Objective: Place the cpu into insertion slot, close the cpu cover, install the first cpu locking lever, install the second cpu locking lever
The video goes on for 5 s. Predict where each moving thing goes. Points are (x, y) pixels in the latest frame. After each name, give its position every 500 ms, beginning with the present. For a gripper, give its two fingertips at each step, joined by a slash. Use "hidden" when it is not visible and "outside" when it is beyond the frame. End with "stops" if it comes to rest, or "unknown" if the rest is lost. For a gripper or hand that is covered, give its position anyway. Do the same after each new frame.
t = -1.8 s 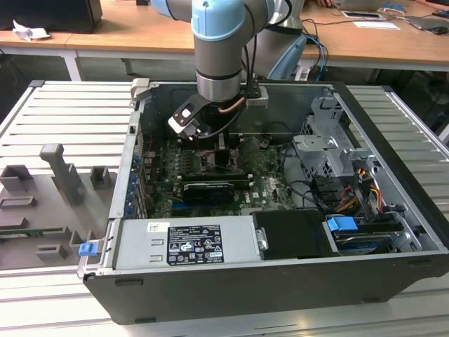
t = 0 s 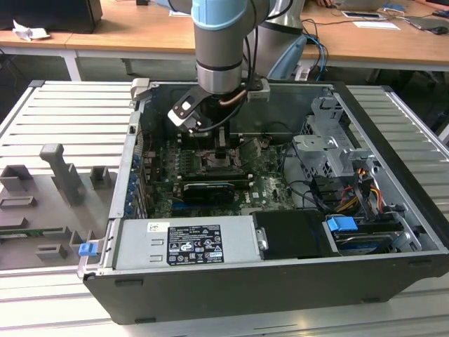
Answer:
gripper: (221, 160)/(221, 160) (221, 160)/(221, 160) (221, 159)/(221, 159) (222, 159)/(222, 158) (222, 158)/(222, 158) (228, 147)/(228, 147) (230, 145)/(230, 145) (234, 144)/(234, 144) (245, 144)/(245, 144) (249, 144)/(249, 144) (254, 144)/(254, 144)

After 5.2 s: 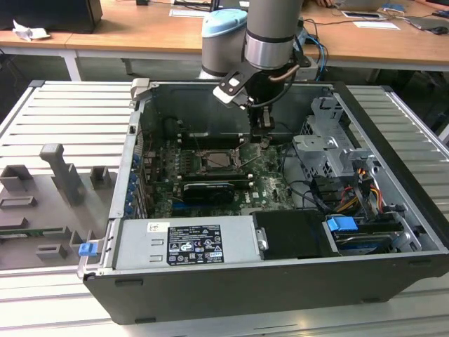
metal CPU cover: (248, 152) (248, 152) (248, 152) (248, 152) (248, 152) (248, 151) (245, 151) (241, 150) (237, 150) (233, 150) (222, 157)
gripper: (257, 144)/(257, 144) (262, 144)/(262, 144) (267, 145)/(267, 145) (270, 146)/(270, 146) (270, 148)/(270, 147) (268, 149)/(268, 149) (263, 149)/(263, 149) (256, 149)/(256, 149) (247, 149)/(247, 149) (241, 150)/(241, 149) (235, 151)/(235, 151)

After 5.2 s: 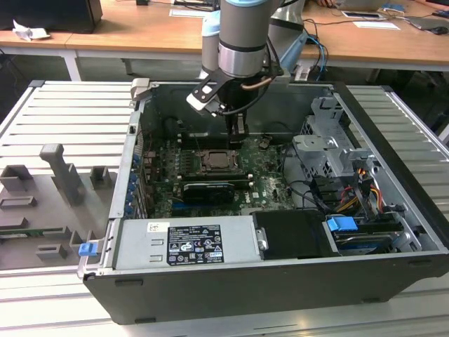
gripper: (233, 151)/(233, 151) (224, 151)/(224, 151) (222, 151)/(222, 151) (222, 151)/(222, 151) (222, 148)/(222, 148) (222, 143)/(222, 143) (224, 129)/(223, 128) (225, 116)/(224, 116) (225, 116)/(225, 116) (224, 121)/(224, 121) (224, 124)/(224, 124)

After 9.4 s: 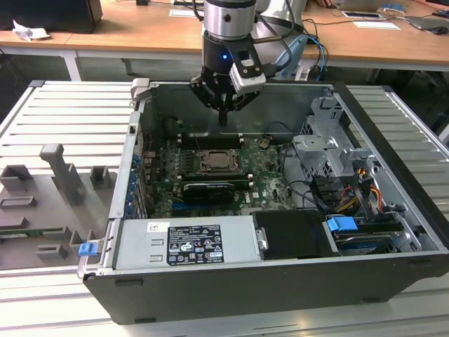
gripper: (223, 127)/(223, 127) (218, 129)/(218, 129) (212, 132)/(212, 132) (211, 136)/(211, 136) (202, 139)/(201, 139) (194, 140)/(194, 140) (189, 141)/(189, 141) (188, 141)/(188, 141) (187, 138)/(187, 138) (187, 137)/(187, 137) (190, 135)/(190, 135)

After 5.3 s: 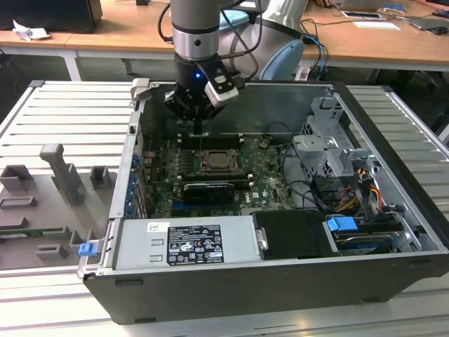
thin metal locking lever: (201, 142) (211, 143) (215, 144) stops
gripper: (198, 135)/(198, 135) (211, 137)/(211, 137) (216, 136)/(215, 136) (218, 140)/(217, 140) (218, 142)/(218, 142) (219, 142)/(219, 142) (219, 142)/(219, 142) stops

